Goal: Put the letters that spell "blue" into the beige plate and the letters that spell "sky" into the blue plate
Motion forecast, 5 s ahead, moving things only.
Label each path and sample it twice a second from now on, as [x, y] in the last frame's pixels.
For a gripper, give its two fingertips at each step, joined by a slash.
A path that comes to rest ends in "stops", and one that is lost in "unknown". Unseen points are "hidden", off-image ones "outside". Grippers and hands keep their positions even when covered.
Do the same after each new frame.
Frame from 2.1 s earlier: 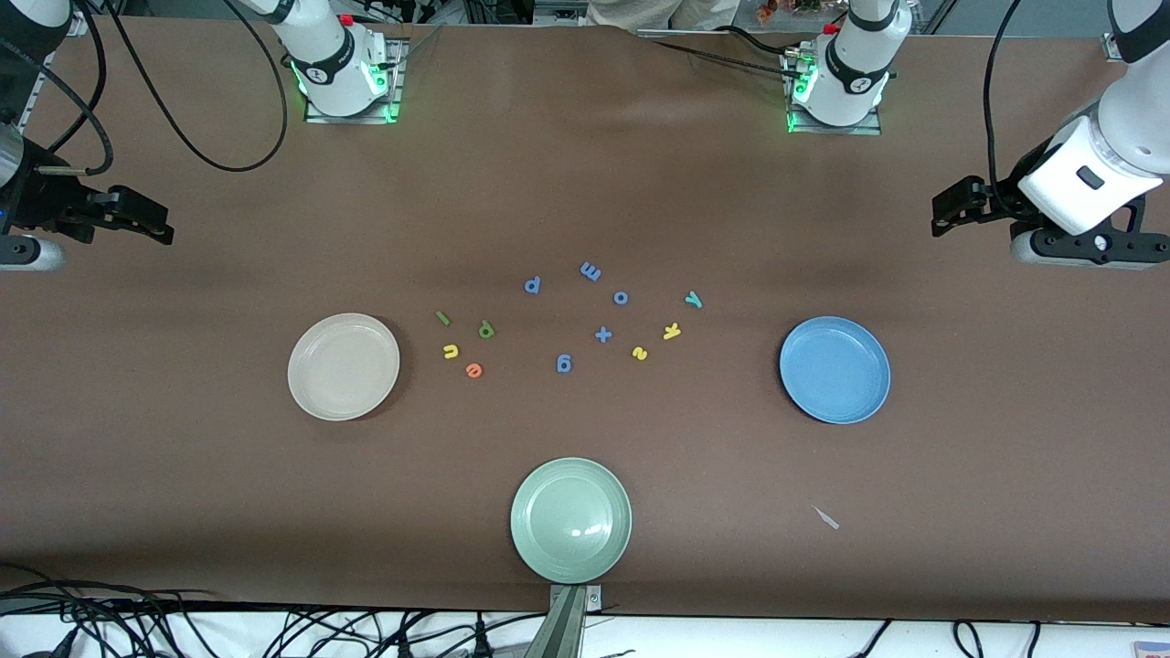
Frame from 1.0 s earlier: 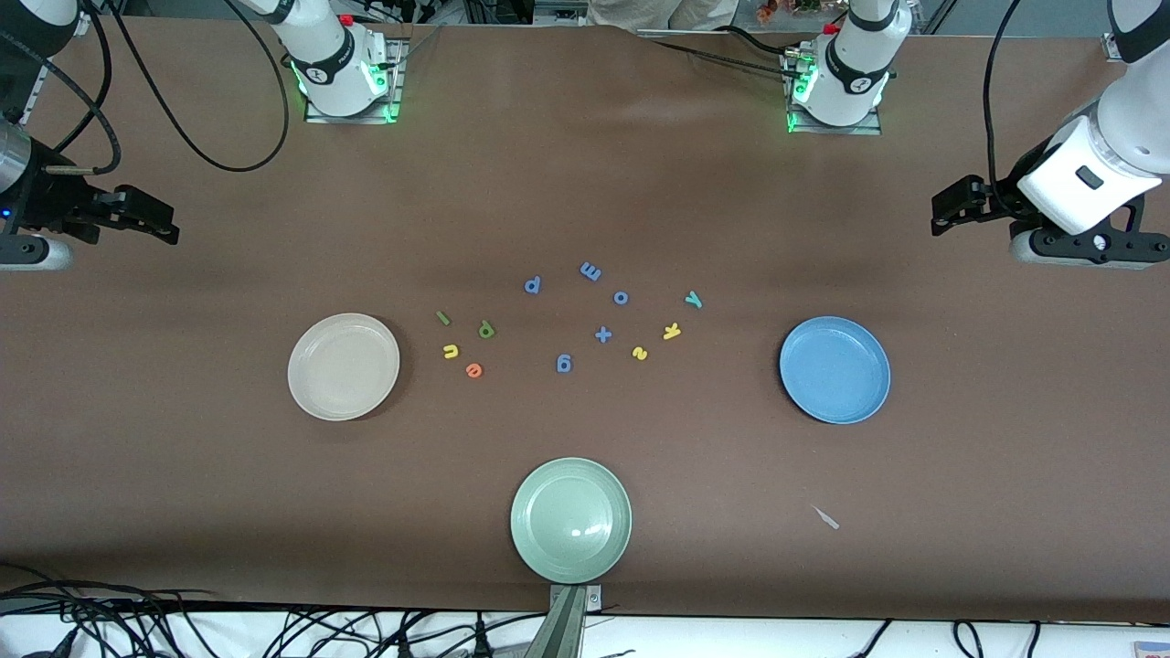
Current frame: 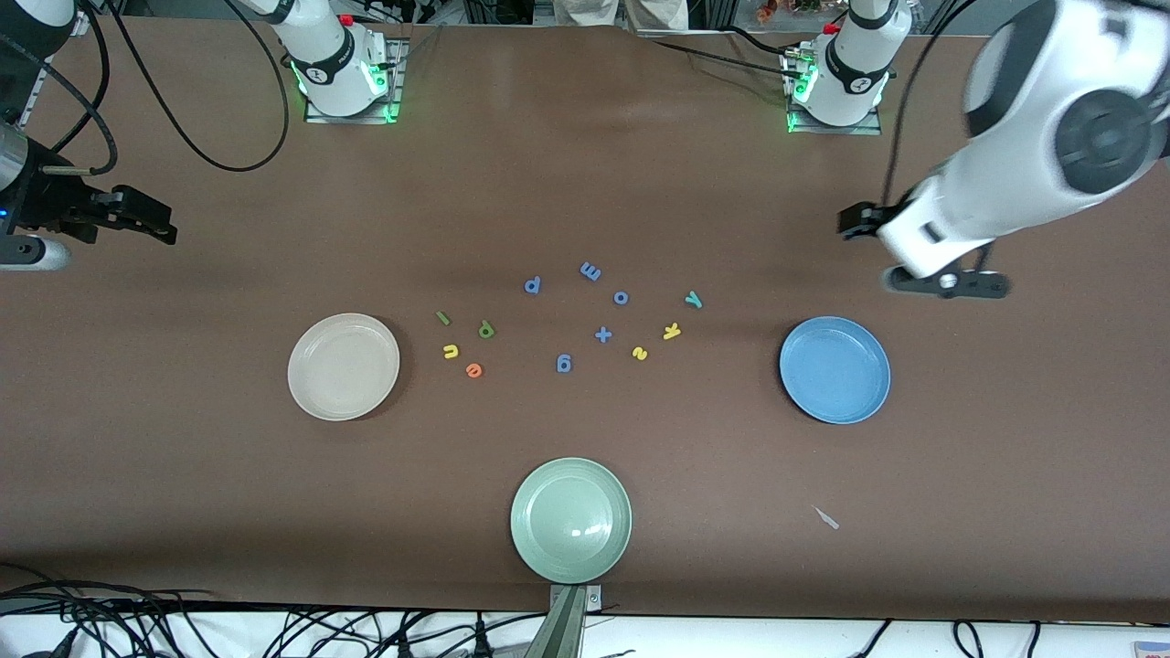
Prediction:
robot's left gripper: [852, 233]/[918, 239] [763, 272]/[823, 268] [741, 285]/[797, 277] [712, 296]/[761, 279] [687, 300]/[730, 280] [678, 300]/[719, 279] [676, 302]/[711, 282] [679, 302]/[704, 288] [683, 302]/[696, 295] [695, 303]/[705, 297] [739, 327]/[750, 321]
robot's right gripper: [99, 237]/[171, 237] [97, 236]/[169, 238] [97, 236]/[169, 238] [97, 236]/[169, 238] [97, 236]/[169, 238] [98, 237]/[170, 238] [97, 238]/[169, 239] [193, 279]/[260, 276] [338, 310]/[397, 313] [387, 335]/[440, 334] [401, 334]/[449, 317]

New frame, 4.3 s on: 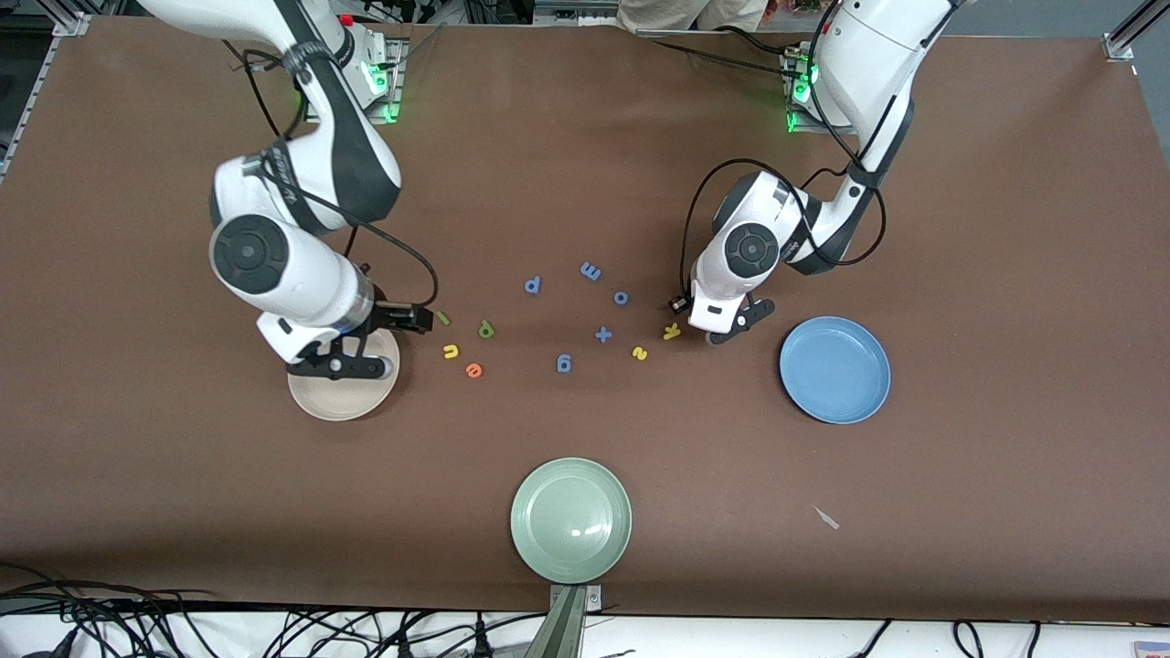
green letter l: [442, 316] hidden hidden hidden hidden hidden hidden hidden hidden hidden [349, 366]
robot's left gripper: [686, 302]/[697, 296] [719, 316]/[730, 310] [761, 336]/[773, 330] [795, 348]/[807, 342] [780, 360]/[812, 345] [706, 344]/[748, 318] [654, 334]/[698, 317] [650, 329]/[684, 321] [651, 333]/[685, 326] [654, 336]/[683, 330] [663, 337]/[680, 334]
robot's right gripper: [363, 326]/[419, 329] [400, 333]/[450, 322] [402, 331]/[447, 311] [415, 329]/[454, 311] [427, 331]/[453, 318] [435, 330]/[445, 325] [438, 328]/[442, 326] [407, 333]/[412, 331] [345, 356]/[356, 352] [377, 348]/[397, 343] [448, 340]/[471, 340]

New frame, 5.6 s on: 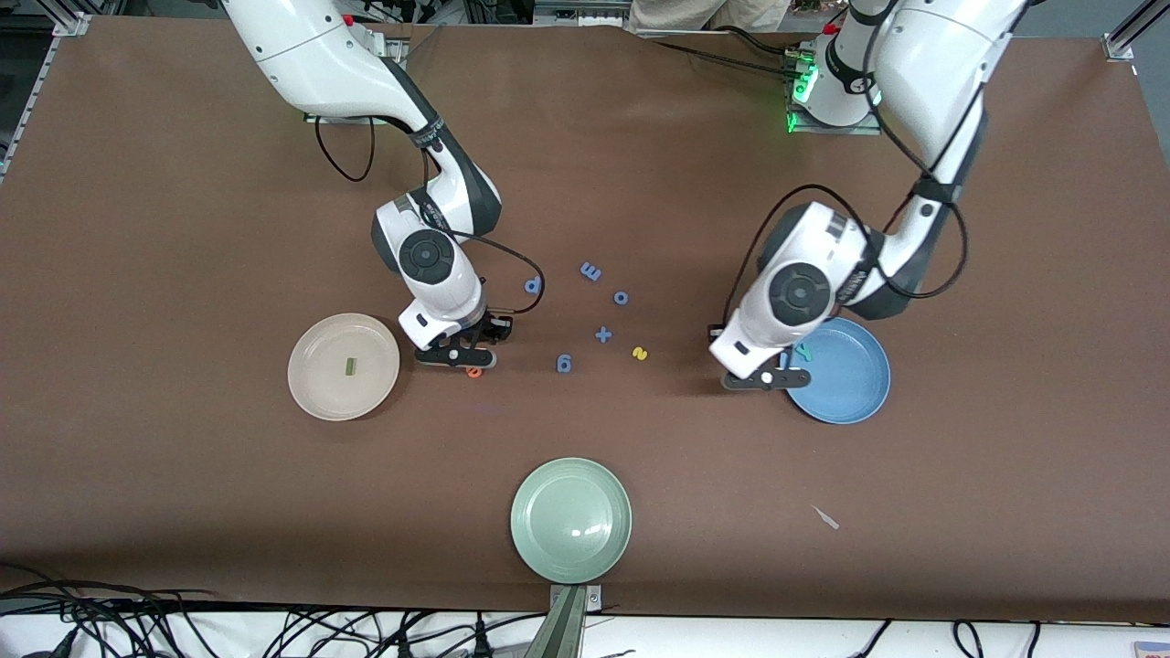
yellow letter s: [638, 353] [638, 353] [638, 353] [638, 353] hidden hidden hidden hidden hidden hidden [810, 393]
yellow letter u: hidden hidden hidden [450, 351] [450, 351] [450, 351] [450, 351] hidden hidden hidden [356, 351]
robot's left gripper: [729, 341]/[749, 341] [802, 358]/[822, 360] [791, 359]/[835, 364] [708, 355]/[758, 344] [648, 357]/[685, 331] [629, 363]/[652, 341] [626, 360]/[644, 342] [639, 357]/[647, 349] [705, 352]/[715, 345] [780, 358]/[792, 353] [804, 364]/[830, 357]
robot's right gripper: [470, 339]/[493, 340] [473, 335]/[494, 337] [476, 337]/[491, 338] [416, 348]/[432, 346] [335, 358]/[354, 353] [374, 347]/[397, 344] [429, 342]/[455, 340] [433, 352]/[458, 347] [439, 354]/[464, 349] [432, 355]/[446, 352] [349, 354]/[364, 349]

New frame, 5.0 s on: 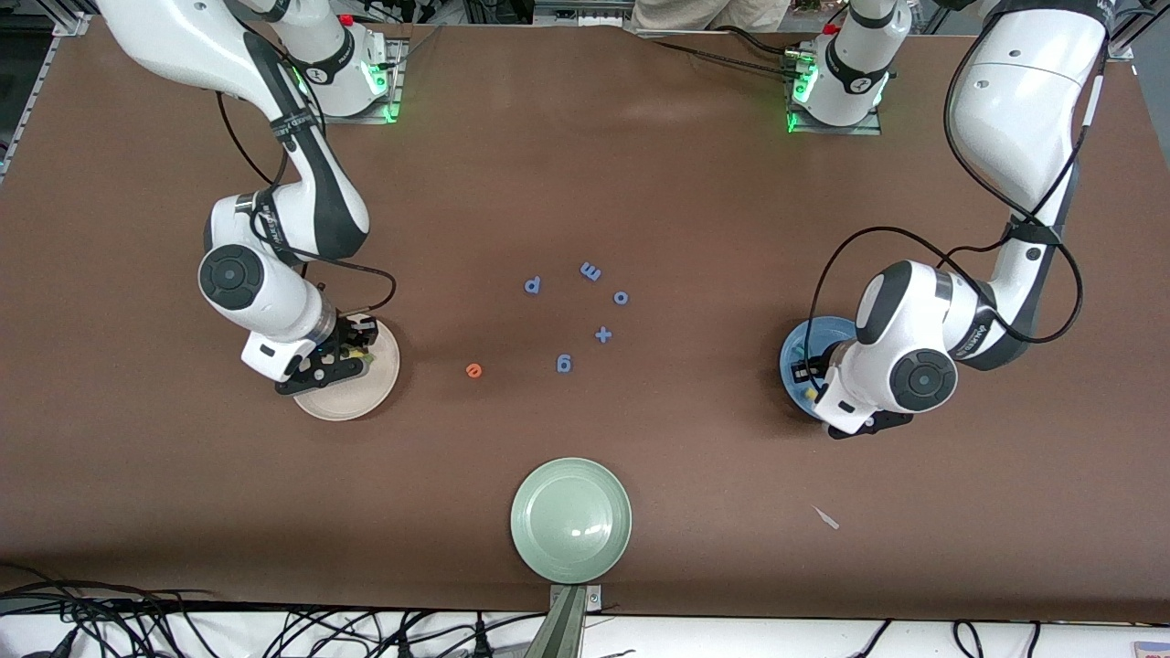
orange letter e: [473, 369] [473, 369] [473, 369] [473, 369] [473, 369] [418, 359] [357, 347] [345, 337] stops
robot's left gripper: [801, 364]/[830, 357] [786, 356]/[841, 347] [811, 303]/[876, 303] [874, 253]/[946, 265] [929, 245]/[997, 260] [963, 227]/[1035, 240] stops
robot's right gripper: [347, 353]/[363, 348] [371, 343]/[398, 340] [441, 353]/[468, 355] [456, 367]/[481, 370] [467, 368]/[487, 369] [443, 371]/[458, 371] [346, 346]/[363, 342] [293, 324]/[338, 315] [250, 306]/[308, 297] [169, 240]/[240, 230] [115, 217]/[190, 211]

